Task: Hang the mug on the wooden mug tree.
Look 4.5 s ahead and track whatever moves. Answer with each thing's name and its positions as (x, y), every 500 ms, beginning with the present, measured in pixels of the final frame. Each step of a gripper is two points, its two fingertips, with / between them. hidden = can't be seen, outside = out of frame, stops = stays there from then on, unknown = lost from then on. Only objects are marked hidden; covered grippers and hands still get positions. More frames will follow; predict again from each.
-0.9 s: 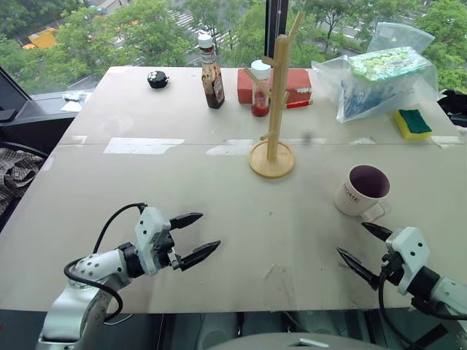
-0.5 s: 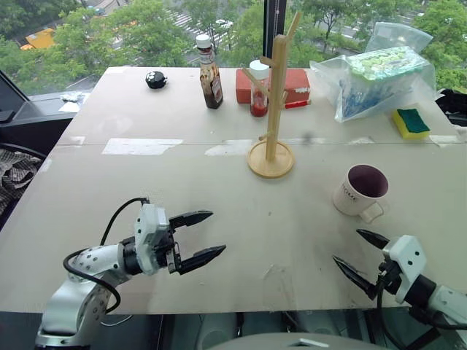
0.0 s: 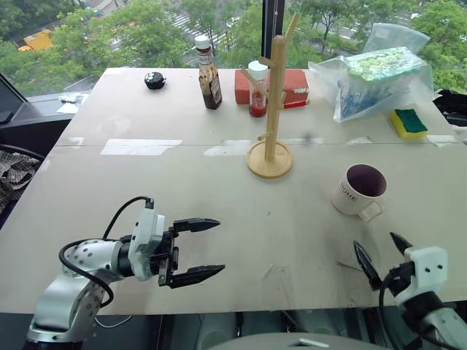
pale pink HOME mug: (361, 192) (361, 192) (368, 201) (360, 197) (358, 195) (357, 190) (338, 154) (320, 119) (289, 131) (290, 136)
left gripper: (220, 223)/(225, 266) (220, 224)/(223, 268) (220, 216)/(224, 260) (219, 213)/(225, 255) (218, 218)/(225, 261) (217, 219)/(227, 262) (200, 200)/(217, 238) (183, 181)/(207, 215) (180, 190)/(205, 223) (189, 201)/(213, 228)
right gripper: (354, 241)/(390, 233) (369, 214)/(408, 214) (390, 207)/(396, 205) (374, 208)/(393, 201) (368, 208)/(386, 194) (366, 205)/(381, 182) (350, 164)/(360, 143) (334, 123)/(339, 104) (301, 126)/(302, 110) (330, 128)/(336, 114)

